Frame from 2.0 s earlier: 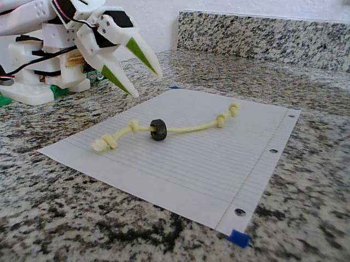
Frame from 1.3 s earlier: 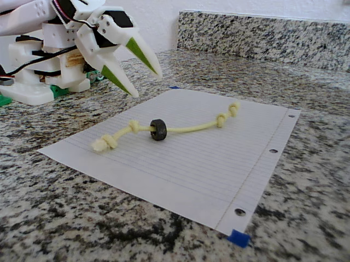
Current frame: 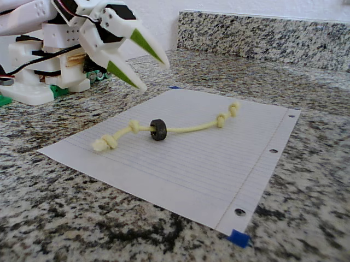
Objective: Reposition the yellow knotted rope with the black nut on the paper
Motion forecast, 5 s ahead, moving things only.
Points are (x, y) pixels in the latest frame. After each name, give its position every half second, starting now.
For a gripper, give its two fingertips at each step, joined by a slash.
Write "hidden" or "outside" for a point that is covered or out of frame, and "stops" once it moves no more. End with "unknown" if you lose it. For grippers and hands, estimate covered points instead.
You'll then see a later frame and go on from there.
yellow knotted rope: (166, 129) (166, 129) (166, 129) (166, 129) (166, 129) (166, 129) (168, 129) (171, 130) (171, 125) (153, 99) (136, 73)
black hex nut: (158, 130) (158, 130) (158, 130) (158, 130) (158, 130) (158, 130) (157, 130) (157, 129) (155, 128) (150, 123) (144, 119)
white gripper with green pads: (145, 91)/(168, 68) (153, 53)/(176, 21) (139, 74)/(164, 56) (125, 96)/(152, 90) (114, 110)/(138, 115) (104, 123)/(124, 137) (102, 132)/(118, 144) (102, 139)/(115, 147) (102, 144)/(112, 150) outside outside

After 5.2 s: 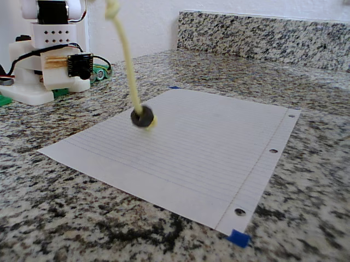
yellow knotted rope: (130, 63) (128, 69) (126, 75) (150, 79) (179, 82) (198, 104) (212, 121) stops
black hex nut: (142, 117) (136, 129) (129, 141) (144, 132) (165, 118) (168, 120) stops
white gripper with green pads: outside outside outside outside (182, 69)/(215, 60) (180, 64)/(223, 49) (174, 64)/(222, 46) (152, 84)/(182, 80) (153, 93)/(183, 91) (156, 100)/(186, 97) (154, 106)/(177, 103)

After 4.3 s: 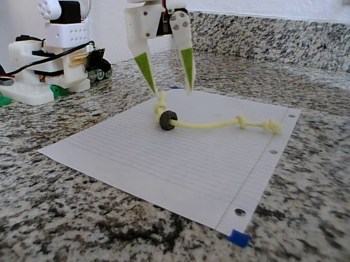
yellow knotted rope: (212, 121) (212, 121) (211, 121) (211, 121) (219, 100) (227, 80) (213, 68) (202, 60) (204, 55) (207, 49) (194, 64)
black hex nut: (168, 121) (168, 121) (168, 121) (168, 121) (182, 85) (196, 50) (201, 66) (204, 82) (207, 77) (210, 72) (207, 79)
white gripper with green pads: (157, 98)/(190, 94) (155, 104)/(181, 100) (152, 110)/(172, 106) (149, 116)/(163, 112) (162, 77)/(176, 70) (176, 38)/(189, 29) outside outside outside (192, 2)/(199, 0) (178, 22)/(189, 18)

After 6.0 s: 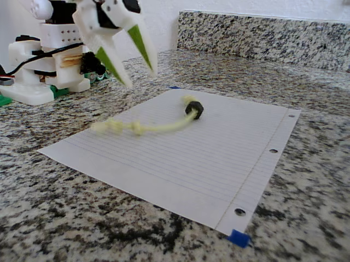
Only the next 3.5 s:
white gripper with green pads: (131, 88)/(155, 77) (127, 91)/(152, 77) (123, 95)/(149, 77) (119, 98)/(145, 77) (116, 104)/(142, 85) (116, 107)/(140, 91) (118, 106)/(139, 93) (120, 105)/(137, 94)

